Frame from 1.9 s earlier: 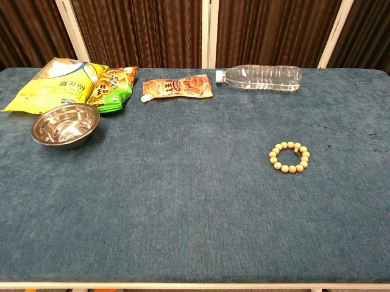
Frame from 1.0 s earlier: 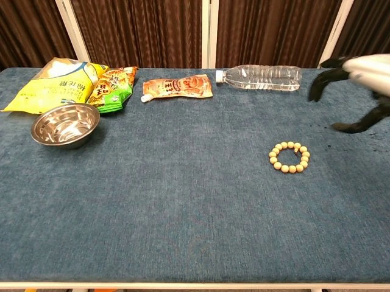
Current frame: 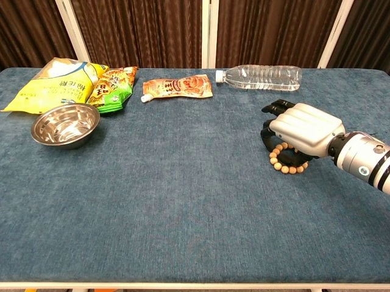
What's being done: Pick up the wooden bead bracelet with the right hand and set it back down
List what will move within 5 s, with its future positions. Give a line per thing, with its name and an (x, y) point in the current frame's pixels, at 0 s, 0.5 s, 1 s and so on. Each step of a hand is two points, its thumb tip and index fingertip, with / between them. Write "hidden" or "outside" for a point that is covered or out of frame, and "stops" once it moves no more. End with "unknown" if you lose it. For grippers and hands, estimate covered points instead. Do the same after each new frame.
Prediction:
wooden bead bracelet: (289, 158) (290, 146) (289, 131) (282, 114) (271, 97) (270, 91) (275, 92) (276, 92) (280, 90) (286, 85) (291, 79)
five-fingered robot hand: (278, 157)/(272, 150) (287, 135)/(281, 130) (296, 115)/(289, 120) (302, 88)/(287, 98) (307, 59)/(274, 78) (317, 32)/(282, 67) (309, 31)/(287, 69) (290, 58)/(273, 78) (294, 66)/(276, 78) (300, 64)/(278, 76) (312, 67)/(277, 70)

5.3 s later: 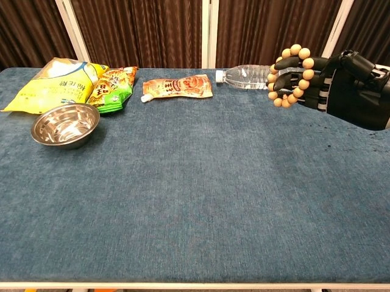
wooden bead bracelet: (291, 76) (291, 74) (305, 70) (306, 68) (307, 68) (307, 67) (305, 64) (300, 57) (299, 65) (278, 109) (265, 136)
five-fingered robot hand: (321, 74)/(275, 66) (322, 32)/(272, 61) (325, 38)/(304, 60) (327, 36)/(306, 58) (327, 40)/(307, 57) (324, 47)/(307, 55) (325, 50)/(298, 52) (331, 57)/(281, 41) (319, 57)/(278, 52) (298, 94)/(276, 87) (334, 93)/(319, 58)

